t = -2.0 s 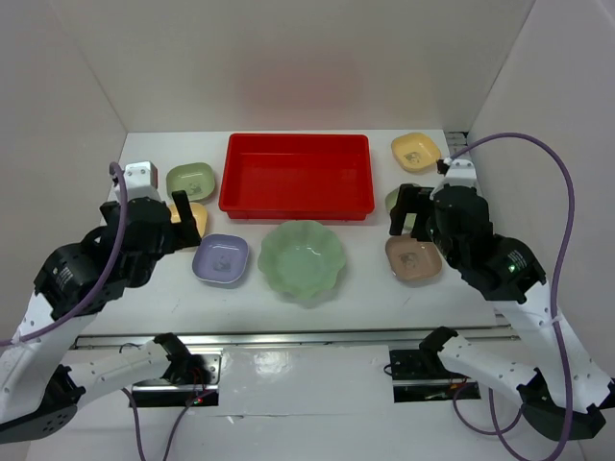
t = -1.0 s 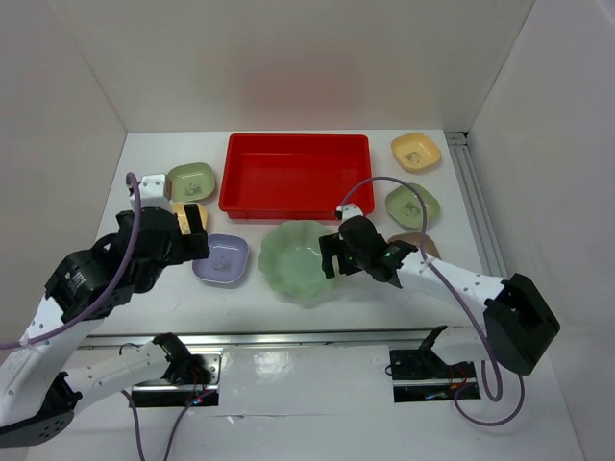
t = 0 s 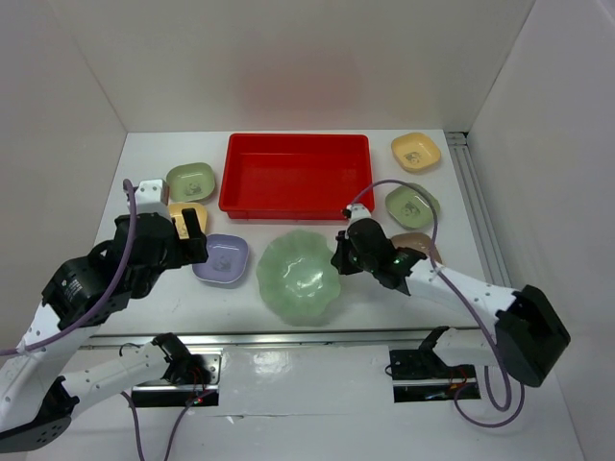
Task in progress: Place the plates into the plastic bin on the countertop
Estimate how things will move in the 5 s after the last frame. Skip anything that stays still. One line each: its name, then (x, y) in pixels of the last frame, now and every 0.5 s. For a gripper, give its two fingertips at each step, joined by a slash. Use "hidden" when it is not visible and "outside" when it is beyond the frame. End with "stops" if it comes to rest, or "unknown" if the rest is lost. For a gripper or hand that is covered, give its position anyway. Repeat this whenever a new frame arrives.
large wavy green plate: (299, 275) (308, 229) (310, 157) (295, 169) (289, 171) stops
small square green plate: (412, 206) (412, 206) (412, 206) (412, 206) (412, 206) (412, 206) (412, 206) (413, 205) (415, 197) (412, 174) (362, 144)
robot's left gripper: (165, 240)/(205, 236) (170, 240)/(210, 236) (183, 245)/(221, 244) (191, 251)/(227, 251) (195, 254)/(231, 254) (204, 254)/(239, 256) (209, 253)/(243, 254) stops
robot's right gripper: (334, 261)/(334, 261) (339, 222)/(339, 222) (345, 154)/(345, 154) (327, 162)/(328, 163) (314, 140)/(336, 146) (438, 169)/(465, 187) (428, 221)/(448, 237) (430, 215)/(442, 225) (438, 212)/(438, 212) (436, 184)/(436, 184) (348, 122)/(348, 122)

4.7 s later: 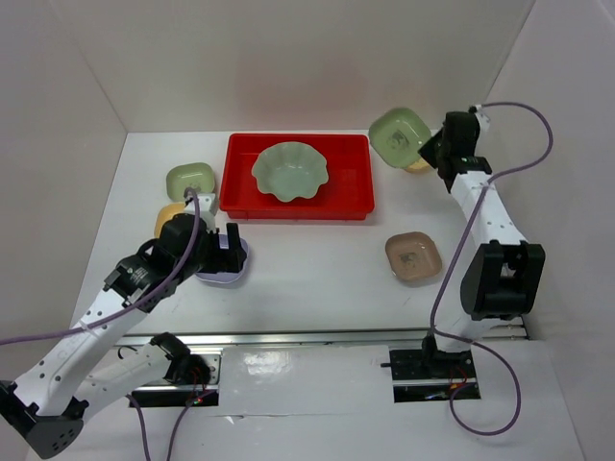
small square green plate: (400, 137) (338, 148) (291, 162) (291, 175) stops
small square purple plate: (220, 258) (220, 258) (220, 258) (220, 258) (220, 258) (217, 262) (223, 269) (260, 231) (290, 176) (289, 168) (292, 167)
robot's left gripper: (212, 251)/(245, 253) (208, 250)/(241, 251) (209, 250)/(242, 251) (218, 253)/(250, 254) (225, 258)/(256, 259) (232, 266)/(249, 266) (241, 273)/(243, 274) (285, 226)/(286, 226) (303, 175)/(304, 175) (315, 161)/(316, 161) (302, 160)/(303, 160)
robot's right gripper: (424, 150)/(424, 150) (318, 130)/(318, 130) (306, 151)/(316, 151) (301, 140)/(329, 140) (326, 156)/(358, 151) (326, 163)/(357, 156) (328, 162)/(359, 155) (338, 149)/(372, 144) (405, 132)/(443, 135) (393, 137)/(431, 140) (389, 139)/(427, 141)

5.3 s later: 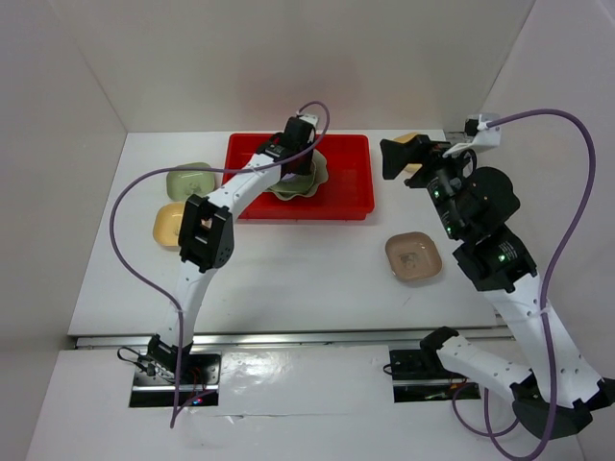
small square yellow plate: (415, 152) (415, 152) (415, 152) (415, 152) (415, 152) (415, 152) (415, 152) (415, 152) (413, 157) (398, 164) (367, 141)
robot's left gripper: (301, 167)/(306, 168) (292, 151)/(314, 154) (266, 133)/(301, 132) (206, 185)/(243, 182) (214, 205)/(251, 207) (222, 209)/(258, 211) (228, 215)/(262, 218) (228, 215)/(262, 218) (227, 216)/(260, 219) (224, 218)/(257, 220) (218, 215)/(252, 215)
robot's right gripper: (384, 139)/(422, 141) (375, 140)/(412, 142) (414, 135)/(443, 150) (412, 145)/(433, 162) (407, 154)/(423, 175) (413, 163)/(426, 185) (418, 161)/(426, 179) (421, 167)/(424, 174) (420, 177)/(420, 177) (418, 183)/(418, 183) (383, 148)/(383, 148)

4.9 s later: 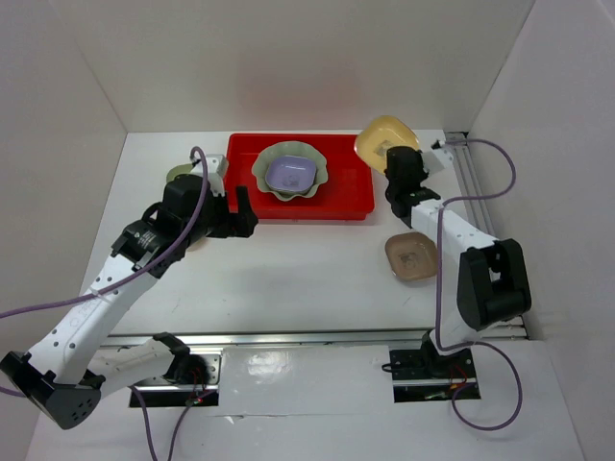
small square yellow plate: (386, 145) (293, 123) (287, 152) (290, 172) stops
small square yellow plate: (181, 224) (181, 224) (181, 224) (181, 224) (181, 224) (181, 224) (180, 225) (167, 241) (185, 192) (249, 176) (292, 168)
robot's left gripper: (223, 216)/(256, 218) (181, 218)/(215, 206) (167, 224)/(197, 208) (166, 225)/(196, 209) (169, 230)/(197, 216) (184, 231)/(210, 220) (189, 240)/(211, 232) (187, 241)/(187, 241) (192, 191)/(192, 191) (288, 157)/(288, 157) (313, 160)/(313, 160)
robot's right gripper: (401, 165)/(401, 165) (315, 131)/(315, 131) (310, 159)/(310, 159) (304, 163)/(320, 167) (299, 138)/(328, 142) (318, 155)/(347, 157) (324, 151)/(354, 153) (326, 148)/(356, 151) (335, 145)/(366, 149) (404, 136)/(437, 148) (408, 142)/(441, 155)

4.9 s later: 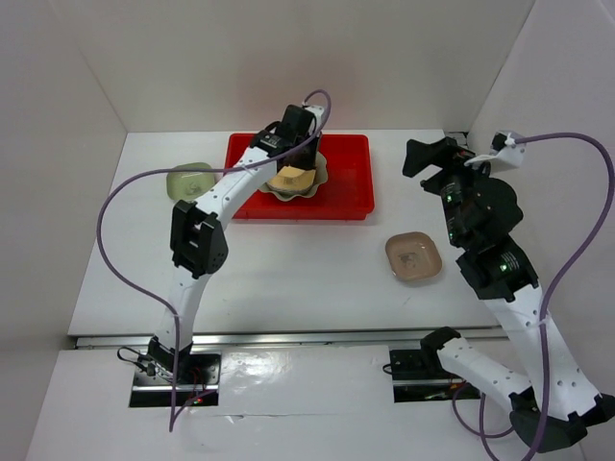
small square green plate: (190, 182) (190, 182) (190, 182) (190, 182) (190, 182) (190, 182) (189, 175) (189, 141) (232, 125) (299, 149) (296, 154)
robot's left gripper: (313, 164)/(313, 164) (308, 156)/(308, 156) (300, 166)/(308, 167) (274, 137)/(305, 137) (151, 163)/(175, 146) (152, 187)/(175, 172) (171, 192)/(173, 190) (158, 177)/(158, 177) (218, 129)/(218, 129) (276, 157)/(276, 157) (272, 159)/(273, 159)
robot's right gripper: (412, 140)/(445, 153) (405, 144)/(438, 156) (400, 145)/(433, 157) (396, 146)/(429, 157) (369, 171)/(401, 175) (359, 180)/(390, 180) (357, 180)/(388, 179) (358, 179)/(390, 179) (375, 168)/(407, 170) (384, 169)/(417, 173) (384, 169)/(418, 173)

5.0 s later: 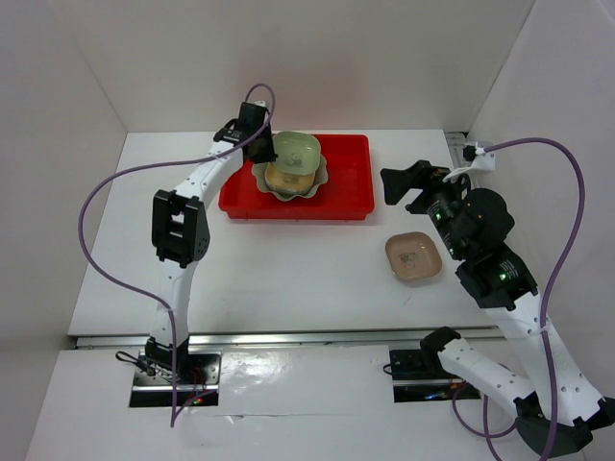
small square green plate: (296, 154) (291, 167) stops
small square brown plate: (413, 256) (413, 256) (413, 256) (413, 256) (413, 256) (395, 263) (317, 253) (293, 164) (292, 152) stops
robot's left gripper: (272, 159)/(273, 159) (251, 160)/(276, 156) (215, 113)/(249, 105) (202, 171)/(237, 167) (198, 179)/(234, 177) (200, 179)/(236, 179) (197, 178)/(233, 177) (148, 209)/(184, 192) (161, 216)/(194, 200) stops
robot's right gripper: (384, 169)/(418, 173) (380, 170)/(414, 173) (375, 234)/(408, 238) (370, 249)/(402, 255) (369, 258)/(397, 263) (372, 260)/(375, 260) (296, 245)/(296, 245) (273, 158)/(273, 158) (276, 135)/(276, 135) (273, 144)/(273, 144) (274, 143)/(274, 143)

